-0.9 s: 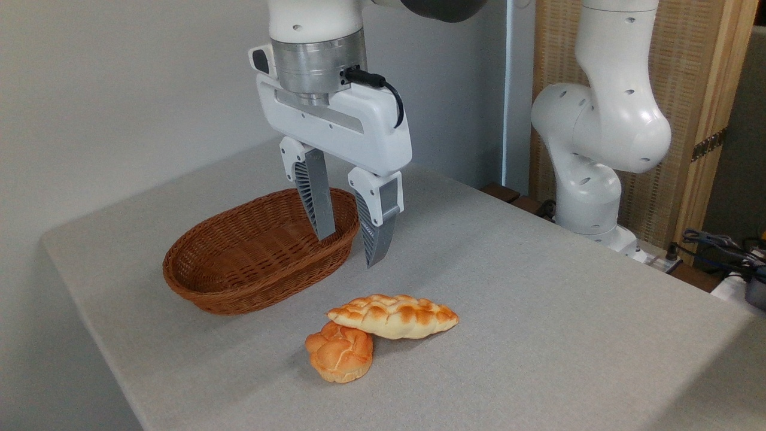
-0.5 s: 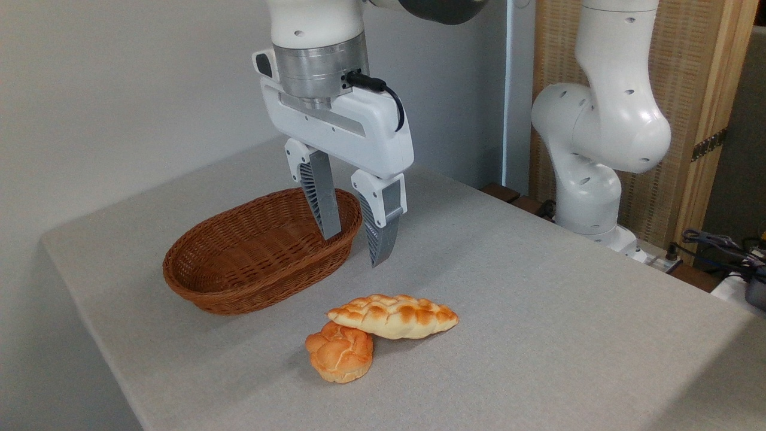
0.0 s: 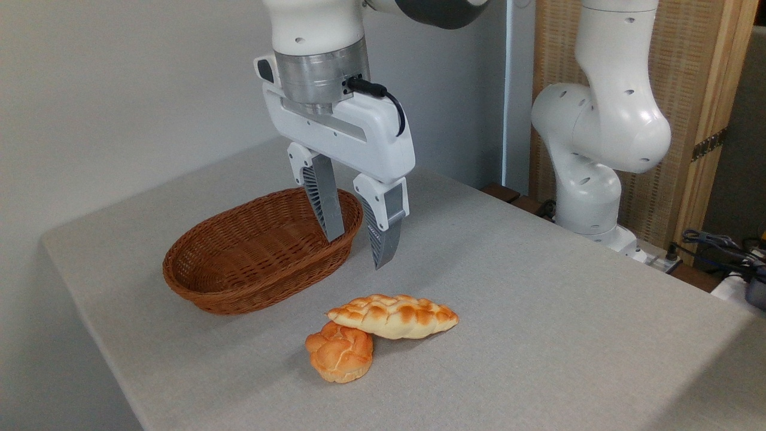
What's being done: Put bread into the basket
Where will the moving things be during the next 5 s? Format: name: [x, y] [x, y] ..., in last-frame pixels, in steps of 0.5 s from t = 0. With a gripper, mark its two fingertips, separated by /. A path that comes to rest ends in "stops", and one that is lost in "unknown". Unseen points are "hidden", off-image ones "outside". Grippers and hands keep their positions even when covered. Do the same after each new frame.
long braided bread: [393, 316] [393, 316] [393, 316] [391, 312] [387, 305] [384, 300] [380, 295] [353, 267] [300, 217] [273, 232] [257, 241]
robot gripper: [335, 239]/[378, 268] [339, 239]/[382, 268] [365, 269]/[403, 301] [377, 295]/[410, 326] [371, 299]/[401, 333] [367, 296]/[391, 329] [365, 293]/[380, 312] [340, 264]/[351, 278] [290, 215]/[299, 227] [287, 228]/[308, 248] [302, 251]/[334, 278]

